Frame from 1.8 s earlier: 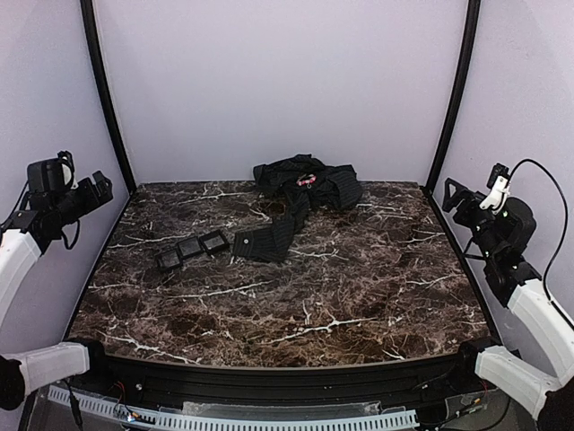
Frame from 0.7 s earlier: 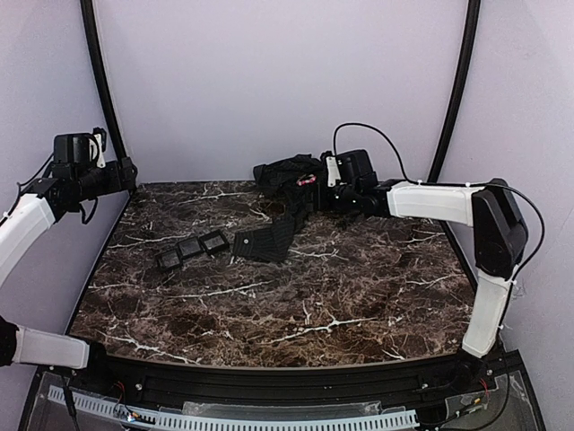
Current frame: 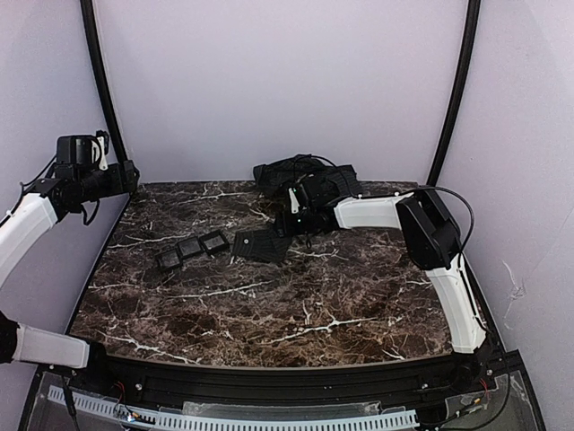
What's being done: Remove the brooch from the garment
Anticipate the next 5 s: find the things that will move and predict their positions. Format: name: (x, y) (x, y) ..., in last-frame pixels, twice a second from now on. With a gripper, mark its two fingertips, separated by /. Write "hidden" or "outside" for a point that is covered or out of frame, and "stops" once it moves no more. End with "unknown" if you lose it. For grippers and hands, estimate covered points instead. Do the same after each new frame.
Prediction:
dark pinstriped shirt: (298, 199) (303, 199) (314, 218) (327, 263) (333, 291) (334, 291) (338, 274) (345, 254) (345, 274) (341, 296) (341, 296)
round multicolored brooch with white back: hidden hidden hidden (312, 260) (312, 260) (312, 260) (311, 235) (310, 205) (310, 243) (308, 281) (308, 281)
left gripper: (131, 162)/(138, 172) (132, 162)/(139, 173) (134, 164)/(141, 175) (169, 179)/(172, 186) (248, 225)/(248, 228) (286, 244)/(286, 255) (278, 233)/(278, 242) (262, 220)/(262, 223) (263, 262)/(262, 267) (270, 266)/(268, 271) (283, 270)/(281, 275)
right gripper: (275, 224)/(280, 235) (297, 217)/(299, 224) (322, 233)/(323, 238) (345, 269)/(352, 281) (347, 257)/(355, 279) (347, 237)/(350, 253) (356, 208)/(357, 218) (367, 176)/(368, 180) (365, 203)/(367, 213) (328, 236)/(335, 252) (315, 254)/(319, 265)

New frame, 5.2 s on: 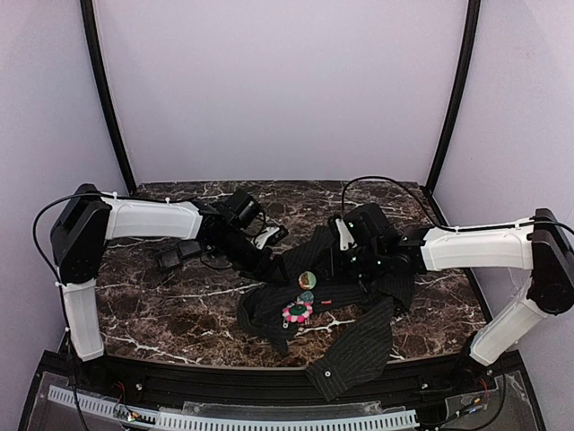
round multicolored brooch with white back: (308, 281) (308, 281) (309, 281) (305, 272) (304, 271) (305, 273) (305, 275) (307, 275) (310, 274) (312, 264) (314, 258)
left gripper: (288, 278)/(286, 284) (294, 281)/(291, 286) (302, 281)/(299, 286) (302, 273)/(300, 276) (302, 272)/(300, 275) (302, 273)/(300, 276) (301, 274)/(299, 277) (300, 275)/(298, 278) (302, 275)/(300, 277) (306, 270)/(304, 273) (310, 268)/(308, 270)
right gripper: (315, 262)/(317, 271) (313, 262)/(316, 271) (312, 263)/(315, 271) (309, 262)/(312, 271) (307, 262)/(310, 271) (304, 262)/(308, 271) (303, 261)/(306, 270) (305, 263)/(309, 271) (310, 265)/(313, 272) (313, 259)/(316, 267) (315, 253)/(319, 262)

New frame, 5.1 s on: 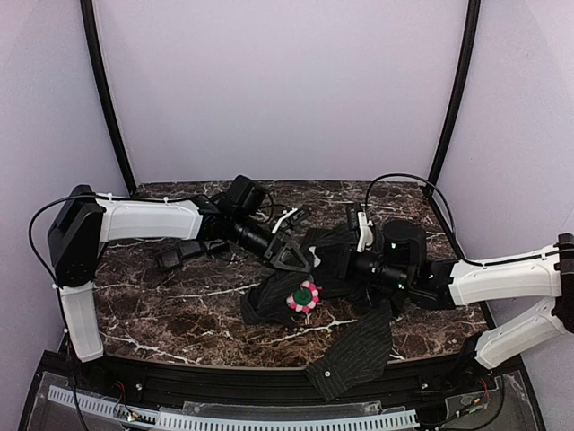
dark pinstriped shirt: (337, 294) (339, 294) (336, 294) (333, 294) (330, 294) (328, 295) (326, 297) stops
round multicolored brooch with white back: (314, 257) (314, 244) (314, 238) (314, 232) (313, 227) (308, 231) (303, 235) (299, 238) stops
left gripper: (310, 268)/(309, 270) (317, 258)/(315, 263) (311, 249)/(310, 254) (306, 241)/(305, 245) (301, 234)/(300, 237) (298, 236)/(296, 239) (294, 238)/(293, 242) (291, 240)/(290, 243) stops
right gripper: (316, 252)/(320, 261) (316, 241)/(319, 251) (317, 234)/(319, 242) (318, 227)/(319, 233) (319, 222)/(319, 226) (314, 225)/(314, 228) (309, 227)/(309, 231) (304, 230)/(304, 234) (301, 235)/(301, 239) (297, 239)/(297, 243) (296, 240)/(296, 243)

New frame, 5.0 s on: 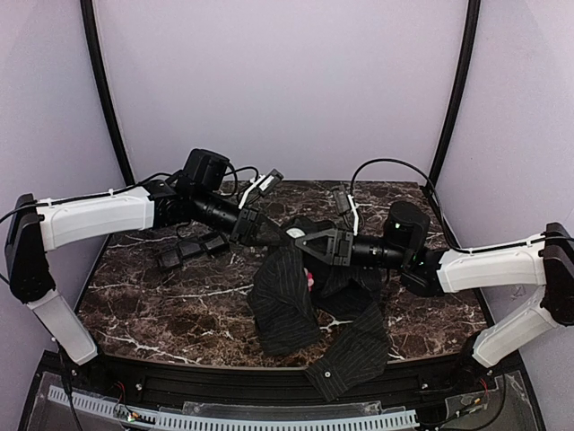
round multicolored brooch with white back: (296, 236) (292, 237) (291, 239) (291, 240) (296, 242) (295, 242) (297, 239) (299, 237) (301, 235) (304, 238) (310, 241)
left gripper: (287, 240)/(285, 243) (283, 240)/(281, 243) (282, 241)/(280, 245) (282, 242)/(280, 246) (289, 244)/(287, 248) (288, 244)/(286, 248) (288, 240)/(285, 250) (289, 243)/(286, 255) (292, 258)/(291, 261) (292, 256)/(290, 260) (288, 247)/(286, 251)
right gripper: (296, 240)/(296, 243) (292, 240)/(292, 243) (291, 241)/(291, 245) (291, 242)/(291, 246) (303, 231)/(303, 234) (301, 238)/(301, 241) (302, 237)/(302, 240) (303, 236)/(303, 240) (305, 235)/(305, 239) (308, 237)/(308, 240) (312, 239)/(312, 243)

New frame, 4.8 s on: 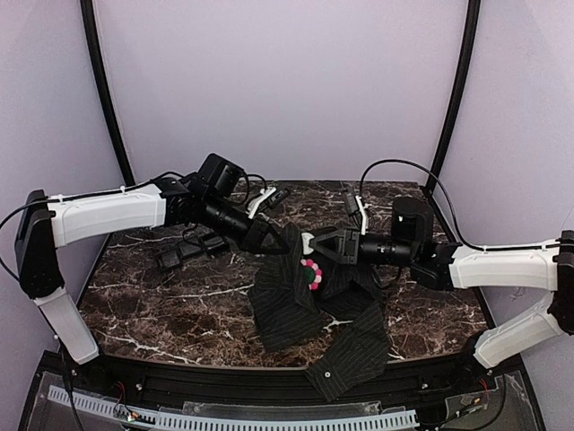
round multicolored brooch with white back: (308, 243) (314, 236) (304, 233) (284, 223) (277, 227) stops
left gripper: (289, 248)/(287, 251) (286, 246)/(284, 250) (272, 224)/(271, 228) (263, 216)/(262, 222) (269, 225)/(268, 232) (270, 226)/(269, 230) stops
right gripper: (309, 241)/(309, 244) (318, 235)/(318, 239) (310, 231)/(310, 234) (289, 221)/(289, 225) (283, 223)/(283, 227) (283, 226)/(283, 230) (285, 226)/(285, 231) (282, 233)/(282, 237) (278, 235)/(278, 239) (277, 233)/(277, 236) (276, 231)/(276, 234)

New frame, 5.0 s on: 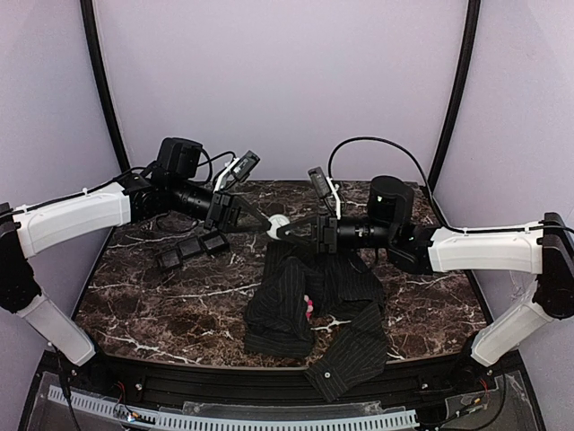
round multicolored brooch with white back: (278, 226) (277, 227) (278, 227) (278, 227) (279, 228) (280, 228) (265, 218) (250, 208) (215, 228) (175, 255) (168, 261)
left gripper: (272, 224)/(271, 227) (271, 224)/(270, 228) (271, 225)/(270, 228) (272, 225)/(271, 229) (273, 225)/(272, 229) (274, 226)/(273, 230) (260, 217)/(259, 220) (247, 207)/(246, 211) (211, 228)/(213, 229) (171, 255)/(176, 254) (159, 258)/(170, 256)
right gripper: (276, 231)/(276, 234) (274, 230)/(274, 234) (274, 229)/(274, 233) (274, 229)/(274, 233) (275, 229)/(275, 233) (277, 229)/(277, 233) (294, 219)/(293, 224) (310, 209)/(308, 214) (322, 209)/(321, 213) (333, 210)/(332, 214) (335, 210)/(335, 215)

